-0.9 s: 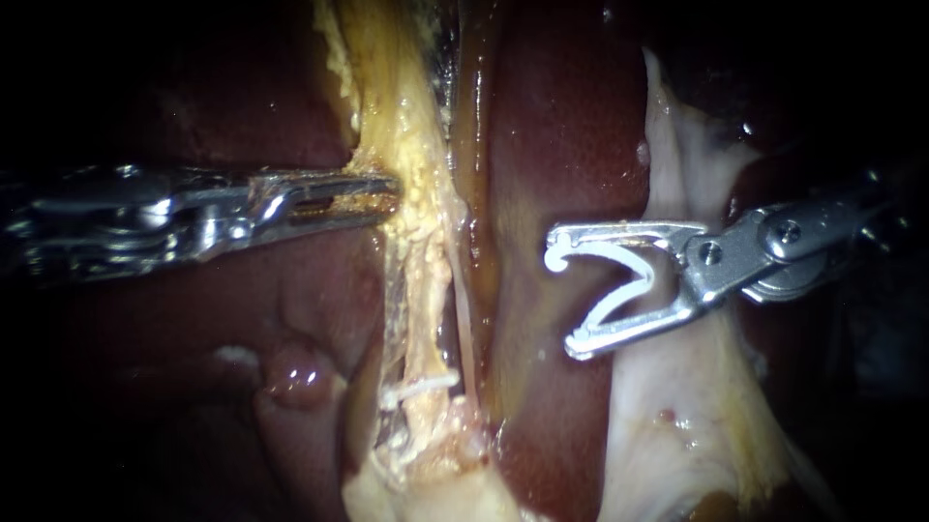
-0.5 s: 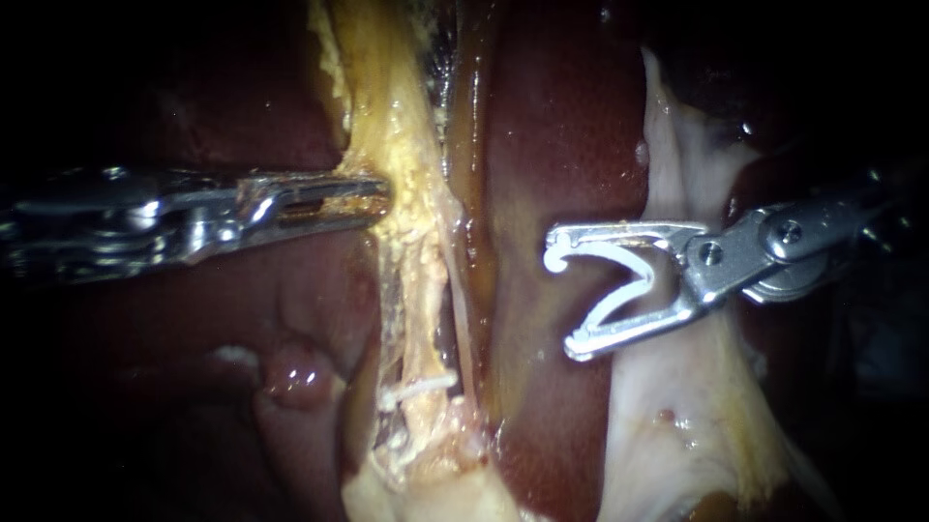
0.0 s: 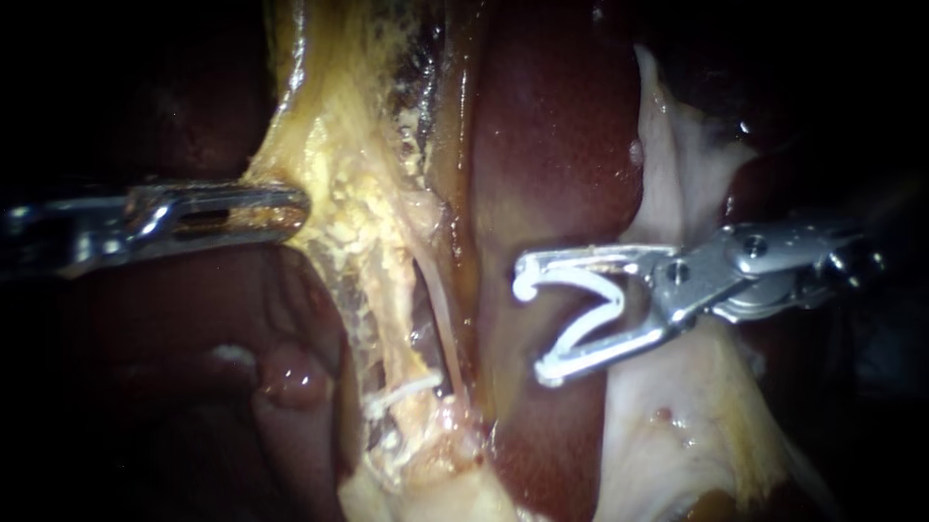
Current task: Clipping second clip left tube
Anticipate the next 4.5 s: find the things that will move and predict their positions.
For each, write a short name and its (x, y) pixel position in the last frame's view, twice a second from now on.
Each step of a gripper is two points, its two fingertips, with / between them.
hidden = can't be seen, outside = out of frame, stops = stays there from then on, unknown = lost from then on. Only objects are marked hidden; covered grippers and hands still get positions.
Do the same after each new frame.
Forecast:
white surgical clip: (573, 313) (510, 333) (464, 343) (446, 345) (430, 357) (408, 380) (390, 397) (382, 405) (378, 404) (380, 397)
right gripper: (518, 268)/(541, 376) (461, 295)/(478, 389) (420, 310)/(435, 394) (404, 314)/(417, 394) (388, 331)/(401, 408) (364, 360)/(380, 432) (348, 384)/(364, 449) (340, 392)/(359, 454) (337, 395)/(353, 448) (339, 399)/(343, 421)

